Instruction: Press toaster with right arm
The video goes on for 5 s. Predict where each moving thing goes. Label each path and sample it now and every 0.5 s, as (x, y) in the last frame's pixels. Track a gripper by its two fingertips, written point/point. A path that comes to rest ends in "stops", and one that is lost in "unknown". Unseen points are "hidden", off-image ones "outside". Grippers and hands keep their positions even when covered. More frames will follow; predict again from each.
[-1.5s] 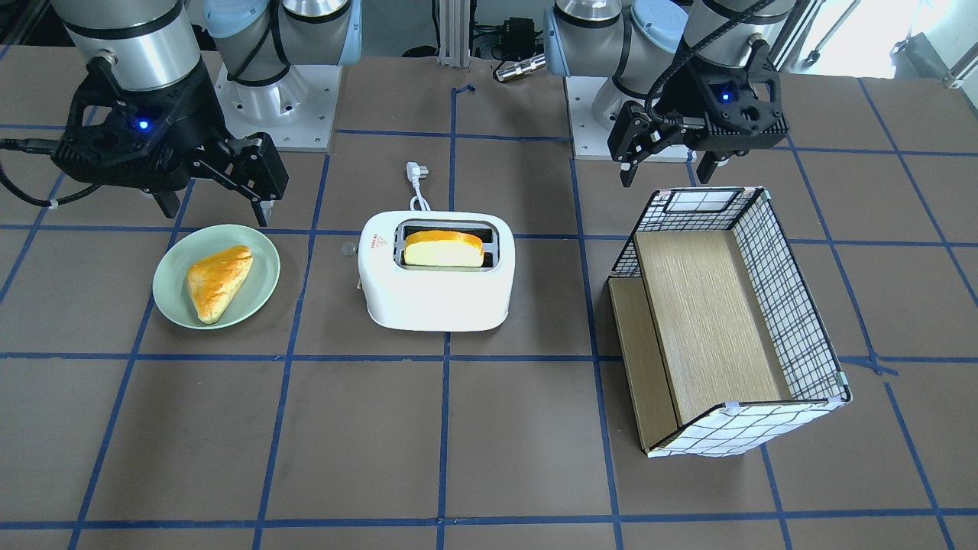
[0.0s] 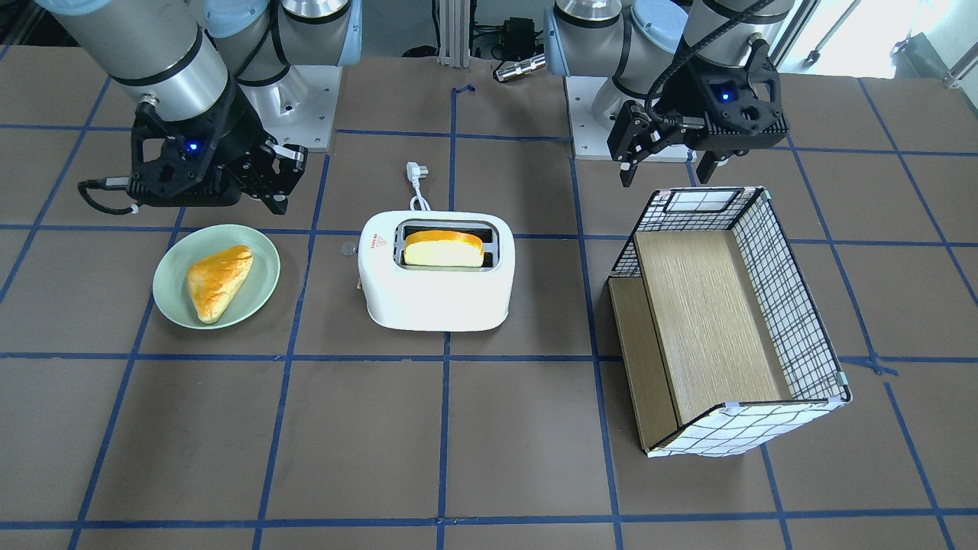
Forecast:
robot's right gripper: (289, 209)/(281, 209) (326, 212)/(325, 212) (348, 231)/(347, 231) (352, 244)/(351, 245) (353, 253)/(353, 253) (354, 263)/(354, 263) (352, 267)/(352, 267) (344, 267)/(344, 268) (307, 258)/(306, 258) (240, 220)/(240, 220) (219, 215)/(206, 214)

